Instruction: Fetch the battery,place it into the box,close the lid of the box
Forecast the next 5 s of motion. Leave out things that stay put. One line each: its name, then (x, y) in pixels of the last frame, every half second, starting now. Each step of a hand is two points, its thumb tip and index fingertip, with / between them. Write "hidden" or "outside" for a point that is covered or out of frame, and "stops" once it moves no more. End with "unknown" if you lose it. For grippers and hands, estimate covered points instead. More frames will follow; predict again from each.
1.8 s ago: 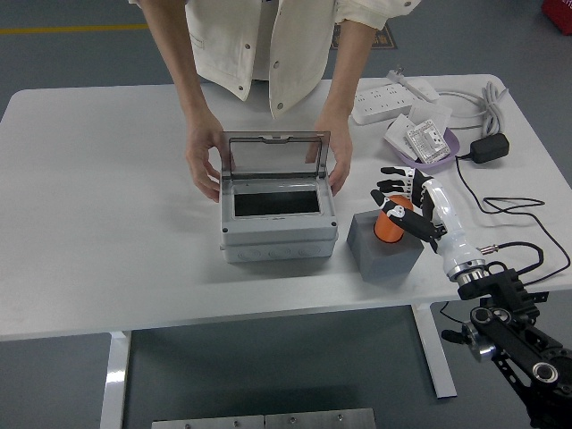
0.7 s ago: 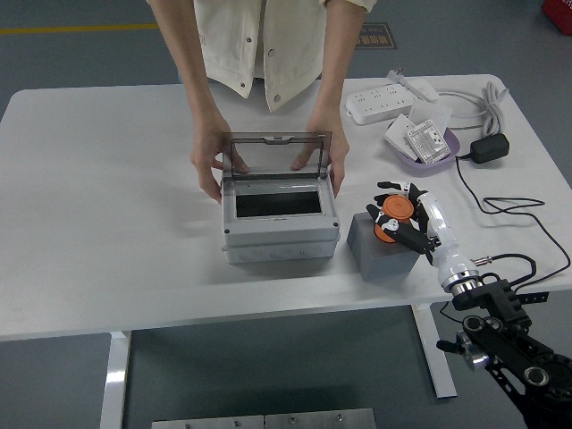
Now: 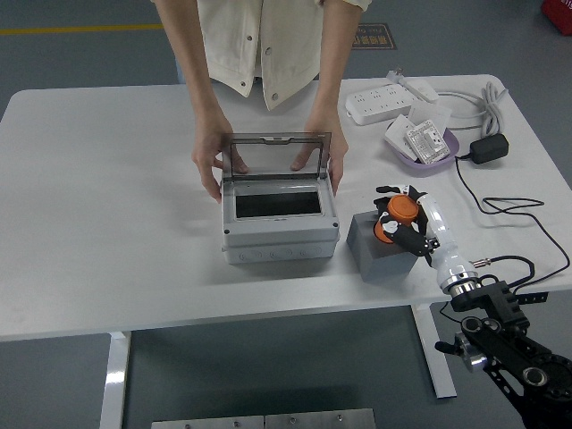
orange cylindrical battery: (396, 220) (395, 221) (392, 221) (387, 202) (373, 182) (337, 174) (312, 174) (302, 166) (295, 162) (285, 172) (277, 183)
white and black robot hand: (380, 210)/(376, 189) (379, 212)/(374, 198) (375, 213)/(370, 199) (368, 191)/(362, 179) (350, 174)/(343, 162) (311, 171)/(303, 161) (285, 177)/(278, 168) (275, 173)/(268, 164) (267, 170)/(259, 161) (257, 180)/(250, 168) (248, 189)/(240, 172)

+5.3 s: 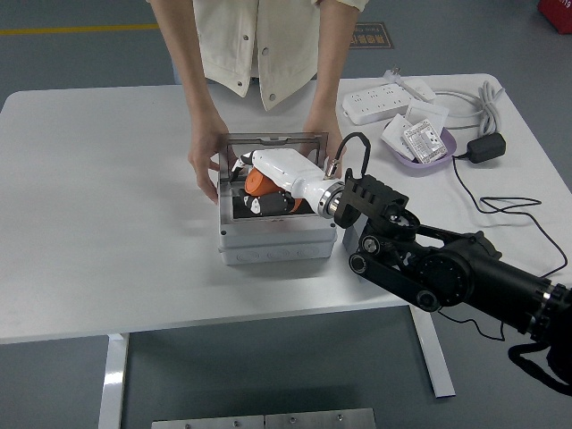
orange cylindrical battery: (273, 189) (283, 191) (285, 189) (285, 193) (285, 207) (281, 203) stops
transparent hinged box lid: (273, 156) (273, 156) (273, 157) (273, 156) (273, 156) (273, 156) (273, 157) (273, 159) (273, 170) (275, 193) (275, 198)
white and black robot hand: (242, 195)/(233, 172) (231, 185)/(234, 160) (237, 137)/(243, 109) (241, 126)/(248, 98) (246, 126)/(256, 105) (244, 130)/(261, 117) (248, 123)/(266, 112) (249, 130)/(266, 119) (245, 157)/(263, 144) (246, 182)/(264, 168) (250, 193)/(270, 181)
human hand on the right: (290, 169)/(332, 192) (290, 169)/(332, 192) (287, 166)/(320, 194) (275, 174)/(292, 199) (328, 181)/(342, 198) (305, 161)/(329, 187) (303, 168)/(329, 186) stops

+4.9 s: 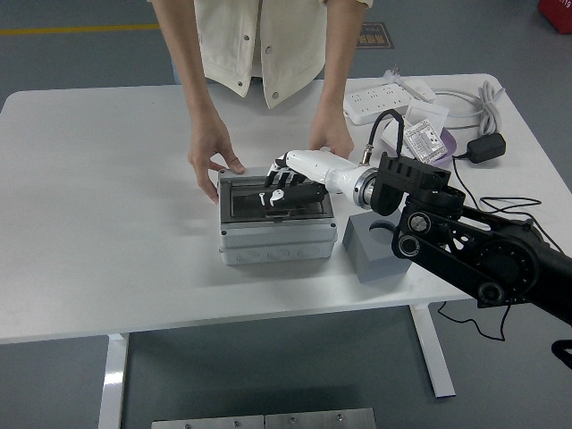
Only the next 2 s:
white and black robot hand: (245, 198)/(265, 185) (272, 172)/(286, 167) (365, 114)/(341, 90) (388, 131)/(376, 119) (391, 145)/(386, 137)
human hand on the left: (242, 171)/(218, 201) (242, 171)/(218, 201) (242, 171)/(218, 201) (242, 171)/(218, 201) (233, 185)/(218, 216)
human hand on the right: (303, 168)/(329, 186) (303, 168)/(329, 186) (303, 168)/(329, 186) (303, 168)/(330, 187) (305, 177)/(334, 203)

